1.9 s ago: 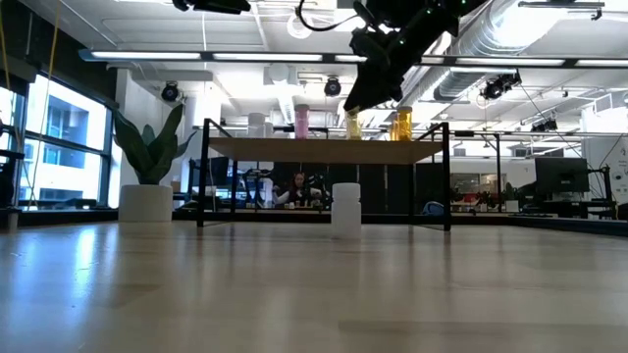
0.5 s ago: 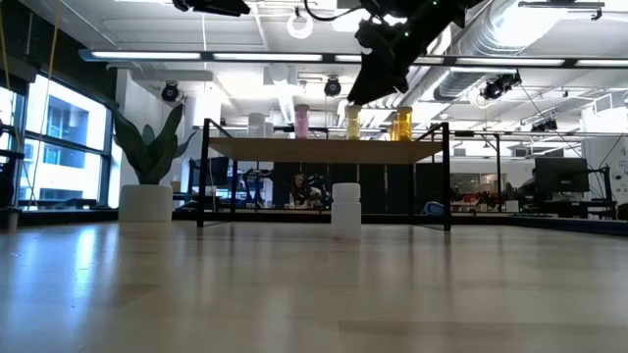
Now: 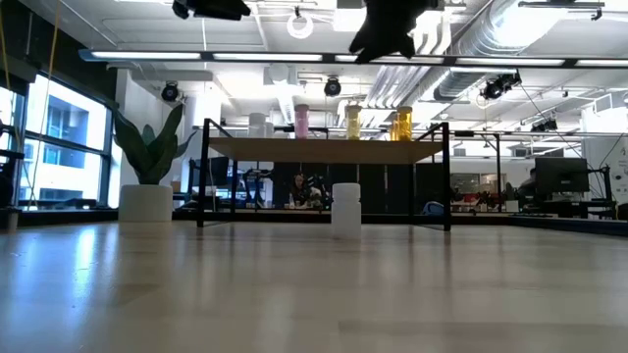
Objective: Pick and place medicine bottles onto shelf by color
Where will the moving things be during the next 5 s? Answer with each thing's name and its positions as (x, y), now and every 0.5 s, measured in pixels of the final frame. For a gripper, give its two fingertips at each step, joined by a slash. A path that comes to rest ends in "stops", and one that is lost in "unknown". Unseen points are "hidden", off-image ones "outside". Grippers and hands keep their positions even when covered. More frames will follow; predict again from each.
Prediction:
white medicine bottle: (345, 211) (345, 211) (345, 211) (345, 211) (345, 211) (345, 211) (344, 211) (337, 202) (297, 160) (264, 108) (248, 62)
robot's left gripper: (241, 17)/(249, 13) (243, 16)/(249, 10) (242, 18)/(248, 13) (239, 28)/(244, 23) (237, 35)/(243, 26) (237, 35)/(243, 26) (236, 37)/(242, 28) (234, 42)/(239, 33) (227, 51)/(227, 39) (217, 30)/(211, 4) (212, 21)/outside
robot's right gripper: (351, 53)/(356, 64) (369, 86)/(378, 99) (397, 128)/(410, 144) (429, 171)/(444, 183) (401, 170)/(411, 181) (369, 206)/(380, 212) (337, 230)/(350, 233) (332, 228)/(341, 232) (299, 191)/(307, 202) (257, 110)/(263, 126) (243, 64)/(247, 82)

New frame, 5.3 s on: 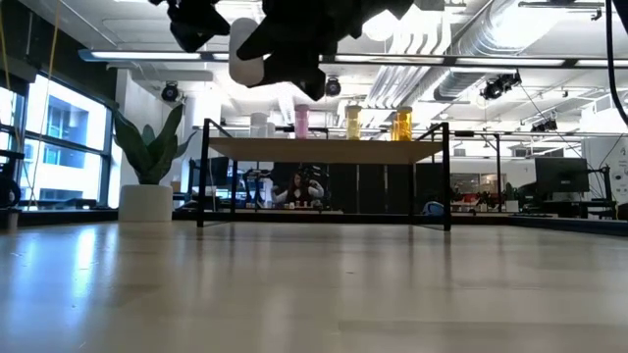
white medicine bottle: (246, 52) (247, 52) (244, 49) (244, 49) (240, 64) (240, 67) (238, 76) (247, 88) (255, 101) (257, 122) (257, 122)
robot's left gripper: (228, 31)/(217, 3) (248, 48)/(240, 22) (253, 51)/(246, 25) (252, 47)/(247, 29) (248, 60)/(244, 45) (243, 64)/(243, 54) (240, 69)/(241, 63) (238, 78)/(240, 75) (254, 89)/(257, 86) (256, 115)/(259, 113) (256, 116)/(260, 113)
robot's right gripper: (244, 56)/(248, 75) (246, 58)/(250, 77) (242, 54)/(246, 73) (242, 55)/(246, 74) (252, 51)/(261, 84) (271, 37)/(282, 65) (273, 9)/(287, 33) (296, 12)/(312, 27) (312, 36)/(326, 46) (321, 47)/(335, 55) (321, 48)/(335, 55)

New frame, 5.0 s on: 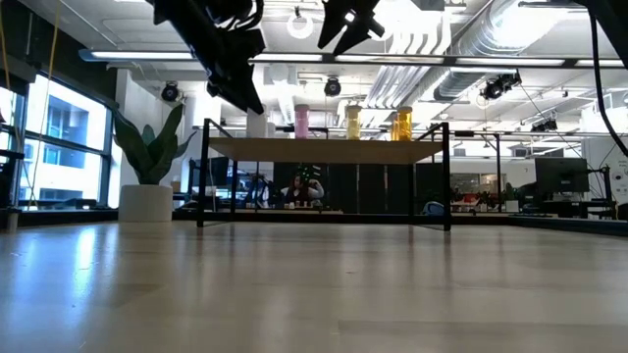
robot's left gripper: (256, 116)/(260, 113) (256, 110)/(262, 108) (254, 74)/(260, 69) (230, 21)/(233, 10) (200, 44)/(200, 31) (187, 83)/(185, 70) (187, 109)/(184, 93) (184, 122)/(181, 107) stops
robot's right gripper: (321, 48)/(335, 55) (321, 48)/(334, 55) (322, 48)/(335, 56) (317, 24)/(330, 35) (307, 7)/(321, 21) outside/(336, 10) outside (456, 6)/(461, 24) (477, 32)/(475, 56) (485, 93)/(482, 116) (486, 103)/(481, 125)

